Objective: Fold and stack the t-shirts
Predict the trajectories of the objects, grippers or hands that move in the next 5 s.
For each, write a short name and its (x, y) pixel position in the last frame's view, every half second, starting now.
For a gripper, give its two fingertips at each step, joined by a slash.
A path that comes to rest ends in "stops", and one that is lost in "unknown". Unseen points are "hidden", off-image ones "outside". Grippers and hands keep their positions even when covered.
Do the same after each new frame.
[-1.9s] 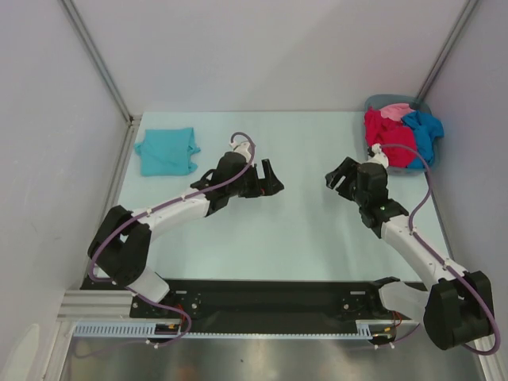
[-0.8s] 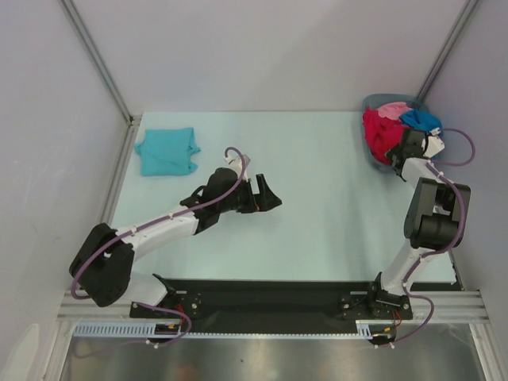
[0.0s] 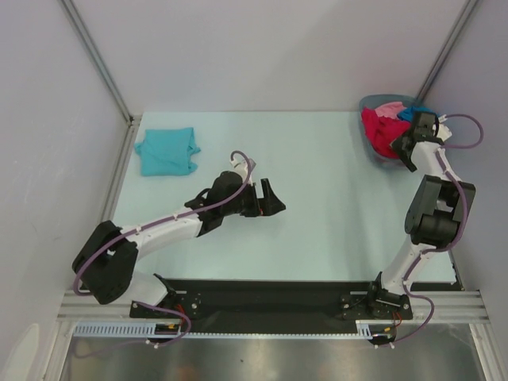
red t-shirt: (385, 133) (385, 139) (385, 139) (385, 140) (385, 140) (378, 140) (338, 141) (297, 142) (270, 153) (293, 189) (311, 187)
robot's right gripper: (396, 150)/(408, 164) (396, 152)/(406, 166) (390, 153)/(400, 167) (392, 140)/(402, 154) (400, 153)/(400, 153) (394, 132)/(394, 132) (340, 98)/(340, 98) (284, 117)/(284, 117) (296, 88)/(296, 88) (342, 154)/(342, 154) (356, 169)/(356, 169)

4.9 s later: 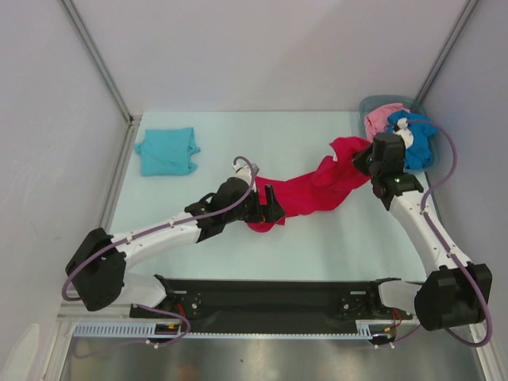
red t-shirt: (311, 186) (313, 193) (314, 196) (314, 196) (314, 196) (314, 196) (314, 196) (314, 196) (313, 191) (313, 179) (314, 161)
robot's right gripper: (357, 155)/(357, 155) (354, 159)/(366, 170) (354, 183)/(367, 193) (352, 193)/(364, 203) (334, 196)/(346, 205) (322, 187)/(334, 195) (328, 194)/(340, 202) (332, 196)/(336, 199) (335, 184)/(335, 184) (339, 113)/(339, 113) (344, 76)/(344, 76)

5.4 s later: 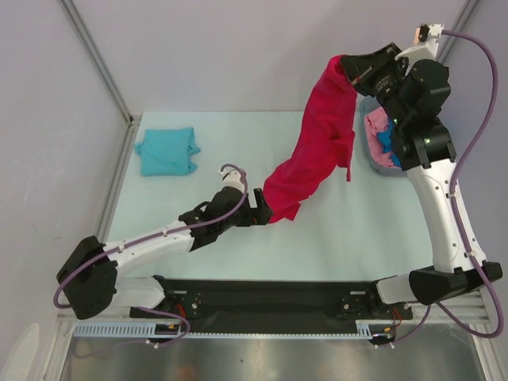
red t-shirt: (316, 144) (318, 152) (321, 160) (323, 168) (324, 169) (324, 170) (324, 170) (321, 174) (317, 178) (312, 180) (310, 186)
robot's left gripper: (247, 212)/(271, 211) (251, 181)/(271, 175) (278, 189)/(293, 182) (274, 173)/(294, 169) (264, 175)/(285, 173) (266, 175)/(285, 174) (278, 182)/(292, 181) (275, 192)/(275, 192) (269, 148)/(269, 148) (258, 204)/(258, 204) (271, 239)/(272, 239)
robot's right gripper: (344, 57)/(344, 57) (341, 79)/(341, 79) (354, 90)/(354, 90) (358, 96)/(358, 96) (364, 99)/(364, 99) (365, 98)/(365, 98) (364, 99)/(364, 99) (362, 109)/(362, 109) (359, 104)/(359, 104) (365, 103)/(365, 103) (364, 105)/(364, 105)

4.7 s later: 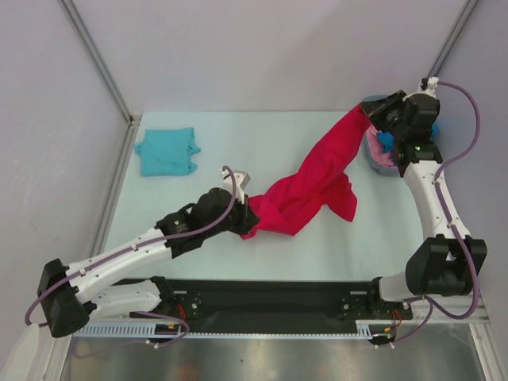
red t-shirt: (311, 182) (309, 189) (306, 190) (306, 191) (306, 191) (306, 191) (306, 196) (288, 177) (289, 176) (293, 161) (294, 113)
robot's left gripper: (259, 219)/(259, 219) (268, 244)/(279, 248) (246, 229)/(272, 233) (227, 222)/(252, 220) (224, 226)/(249, 223) (230, 218)/(249, 215) (236, 216)/(236, 216) (229, 156)/(229, 156) (197, 170)/(197, 170) (198, 107)/(198, 107) (167, 61)/(167, 61)
robot's right gripper: (364, 104)/(364, 104) (366, 104)/(366, 104) (366, 106)/(366, 106) (368, 108)/(368, 108) (367, 111)/(367, 111) (367, 110)/(367, 110) (367, 120)/(367, 120) (373, 112)/(373, 112) (377, 144)/(377, 144) (379, 81)/(379, 81) (395, 26)/(395, 26)

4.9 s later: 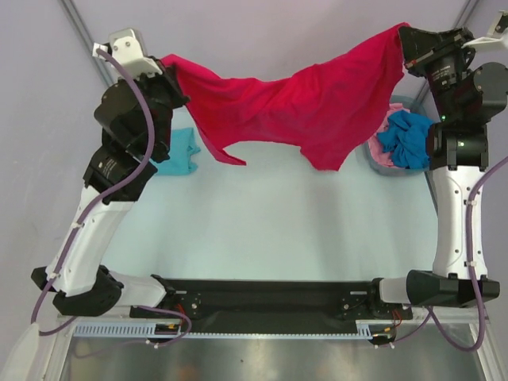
red t-shirt: (298, 106) (284, 133) (284, 170) (287, 206) (286, 180) (283, 167) (281, 173) stops
robot's left gripper: (170, 66)/(170, 66) (205, 102)/(205, 102) (178, 146)/(178, 146) (193, 155)/(193, 155) (217, 114)/(217, 114) (210, 103)/(227, 101) (206, 123)/(232, 119) (201, 179)/(228, 173) (201, 209)/(222, 198) (191, 216)/(209, 201) (190, 205)/(208, 189)
robot's right gripper: (403, 27)/(403, 27) (373, 65)/(373, 65) (399, 114)/(399, 114) (377, 116)/(377, 116) (353, 100)/(353, 100) (335, 92)/(336, 93) (332, 93)/(341, 102) (340, 152)/(350, 160) (349, 191)/(358, 200) (352, 210)/(361, 221) (353, 226)/(362, 238)

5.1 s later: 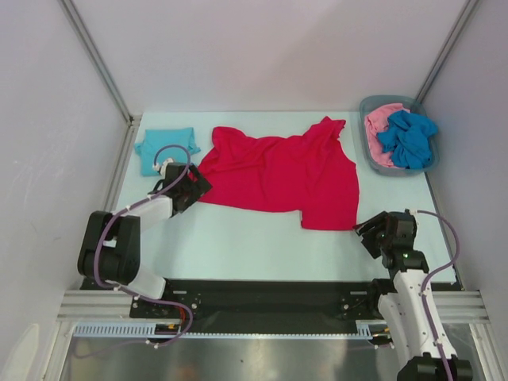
robot's left gripper: (191, 201)/(209, 186) (191, 199)/(209, 185) (189, 204)/(206, 190) (190, 199)/(206, 186) (199, 201)/(210, 189) (200, 204)/(209, 193) (201, 202)/(210, 191) (201, 201)/(210, 191) (206, 199)/(206, 199) (208, 197)/(208, 197) (201, 202)/(201, 202)
robot's right gripper: (354, 228)/(363, 241) (352, 227)/(360, 240) (352, 223)/(359, 236) (353, 224)/(360, 236) (352, 223)/(358, 235) (352, 223)/(358, 234) (350, 221)/(355, 233) (349, 217)/(354, 229) (347, 222)/(347, 222) (349, 205)/(349, 205) (355, 195)/(355, 195)

